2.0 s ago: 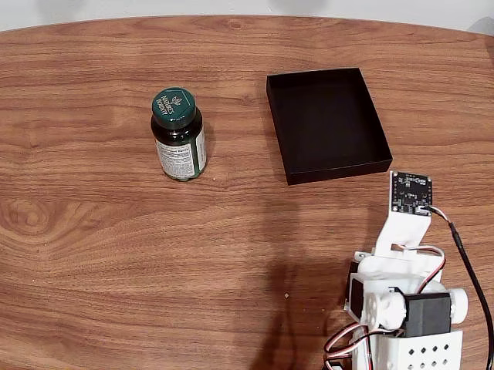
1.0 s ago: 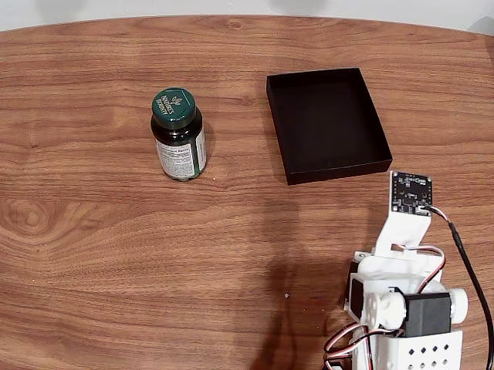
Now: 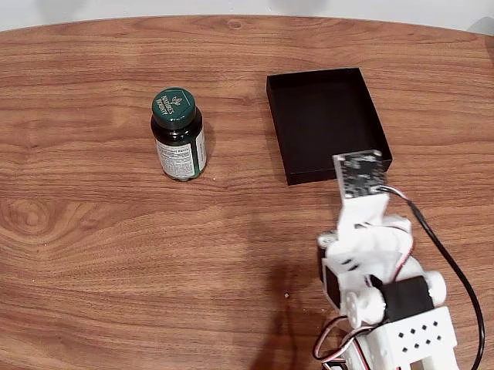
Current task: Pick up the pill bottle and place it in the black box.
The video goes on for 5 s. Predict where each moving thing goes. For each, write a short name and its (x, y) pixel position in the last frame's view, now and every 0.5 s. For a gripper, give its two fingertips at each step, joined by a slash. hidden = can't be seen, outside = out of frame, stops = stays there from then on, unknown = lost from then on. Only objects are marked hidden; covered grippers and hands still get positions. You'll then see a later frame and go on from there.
green pill bottle: (178, 136) (178, 136) (178, 136) (178, 136) (178, 136) (173, 127) (177, 122) (214, 104) (295, 65) (329, 59) (332, 73)
gripper: (374, 37)/(374, 37) (326, 30)/(265, 47) (291, 59)/(179, 101) (263, 22)/(168, 50) (240, 32)/(156, 57) (217, 46)/(142, 71) (214, 47)/(166, 64) (278, 24)/(221, 34) (391, 10)/(333, 3) (414, 10)/(367, 1) (397, 22)/(354, 18)

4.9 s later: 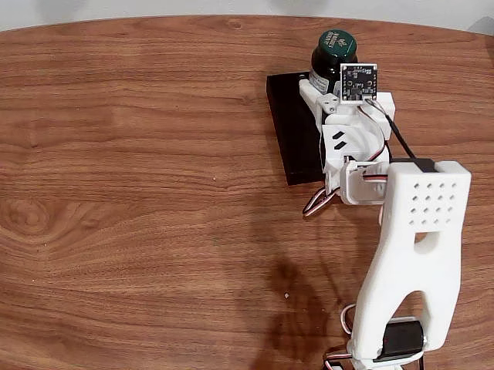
gripper: (398, 21)/(355, 16) (396, 25)/(351, 20) (408, 20)/(328, 11) outside (462, 25)/(421, 19) (414, 62)/(412, 62) (413, 69)/(413, 69) (419, 64)/(419, 64) stops

